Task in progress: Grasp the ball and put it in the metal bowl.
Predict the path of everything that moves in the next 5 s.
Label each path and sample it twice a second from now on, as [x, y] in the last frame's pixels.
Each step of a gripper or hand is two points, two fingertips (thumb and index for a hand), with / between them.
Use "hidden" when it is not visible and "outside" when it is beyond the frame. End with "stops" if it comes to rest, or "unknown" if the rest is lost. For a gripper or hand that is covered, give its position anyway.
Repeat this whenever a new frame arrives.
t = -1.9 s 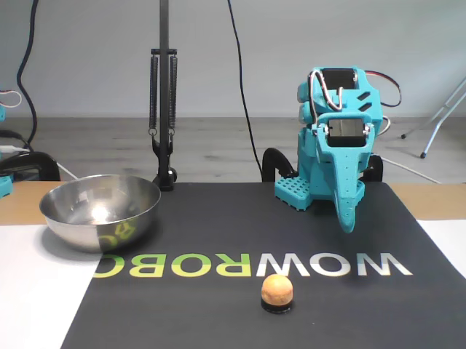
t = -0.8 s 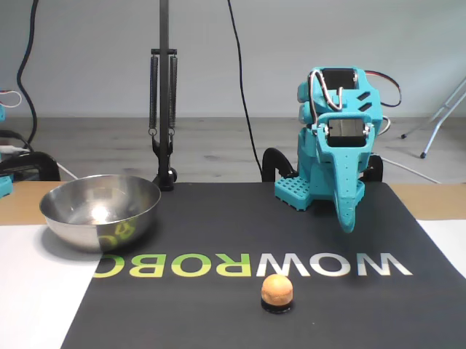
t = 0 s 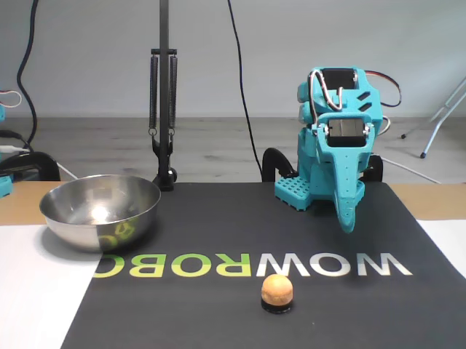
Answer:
human hand: outside outside [2, 84]/[12, 80] [5, 95]/[18, 81] [2, 98]/[16, 78] outside outside outside outside outside outside
gripper: [348, 228]/[348, 228] [348, 228]/[348, 228] [348, 228]/[348, 228] [348, 228]/[348, 228] [348, 228]/[348, 228] [346, 227]/[346, 227] [341, 200]/[341, 200] [345, 185]/[345, 185] [341, 236]/[341, 236] [339, 246]/[339, 246] [339, 246]/[339, 246]

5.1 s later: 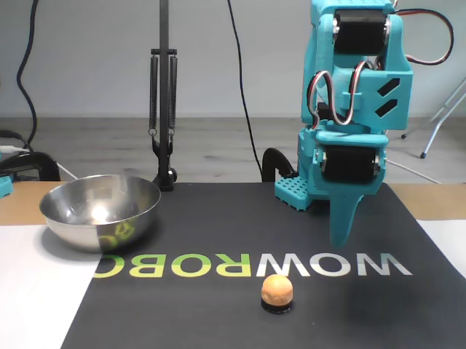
gripper: [339, 246]/[339, 246] [339, 251]/[339, 251] [327, 270]/[327, 270] [313, 265]/[313, 265] [299, 262]/[299, 262] [281, 259]/[281, 259] [272, 263]/[272, 263] [280, 266]/[280, 266] [280, 273]/[280, 273] stops

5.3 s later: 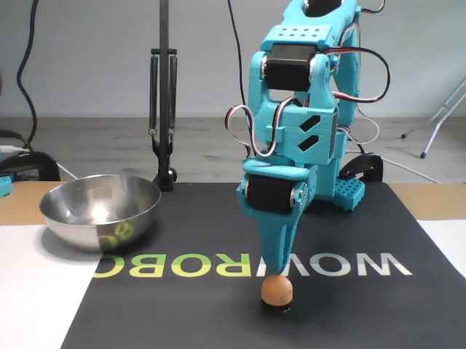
gripper: [279, 273]/[279, 273] [279, 272]/[279, 272] [279, 274]/[268, 290] [285, 275]/[275, 293] [285, 275]/[274, 293] [285, 275]/[274, 293] [285, 275]/[274, 293] [285, 275]/[274, 293] [285, 275]/[274, 293] [285, 275]/[274, 294] [285, 272]/[264, 308]

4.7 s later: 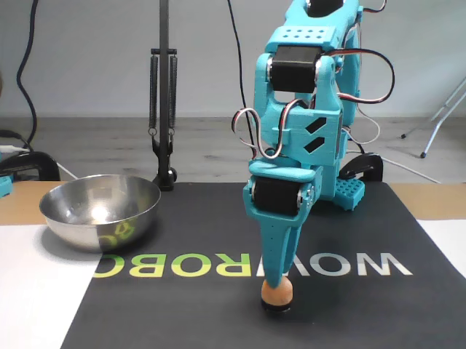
orange ball with black base: [277, 293] [277, 293] [277, 293] [277, 293] [277, 293] [278, 292] [278, 291] [279, 290] [279, 288] [278, 276] [280, 254]
gripper: [285, 275]/[272, 297] [285, 272]/[264, 309] [287, 279]/[266, 320] [287, 279]/[266, 320] [287, 279]/[266, 320] [287, 281]/[271, 312] [287, 281]/[271, 312] [287, 281]/[271, 312] [287, 281]/[271, 312] [285, 269]/[268, 295] [286, 251]/[270, 274]

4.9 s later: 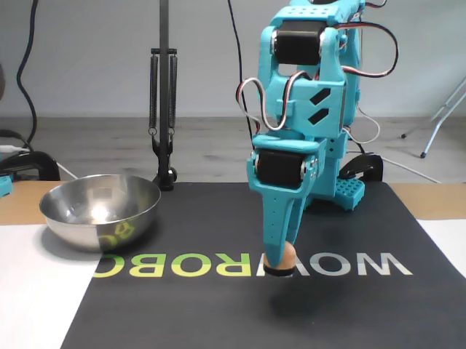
orange ball with black base: [280, 259] [280, 234] [265, 217] [237, 208] [198, 198] [154, 187] [133, 175] [113, 164] [103, 166] [108, 188] [107, 188]
gripper: [287, 252]/[271, 275] [286, 225]/[269, 245] [275, 207]/[254, 225] [247, 205]/[217, 222] [208, 192]/[167, 201] [154, 188]/[103, 192] [126, 173]/[73, 172] [114, 160]/[64, 156] [117, 174]/[69, 174] [119, 187]/[71, 189] [119, 188]/[71, 190]

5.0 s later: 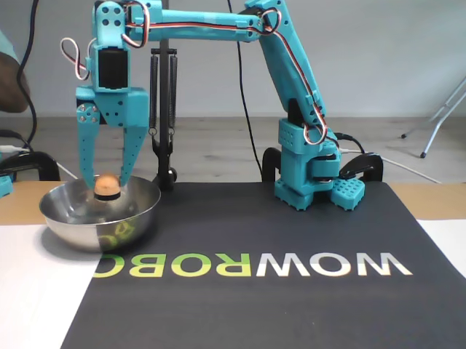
orange ball with black base: [107, 188] [107, 188] [106, 198] [104, 208] [103, 217] stops
gripper: [119, 188]/[71, 190] [119, 188]/[71, 190] [119, 185]/[52, 188] [119, 185]/[52, 188] [120, 188]/[93, 190] [119, 186]/[119, 186] [127, 183]/[127, 183] [149, 173]/[149, 173] [218, 171]/[218, 171] [292, 185]/[292, 185] [358, 191]/[358, 191]

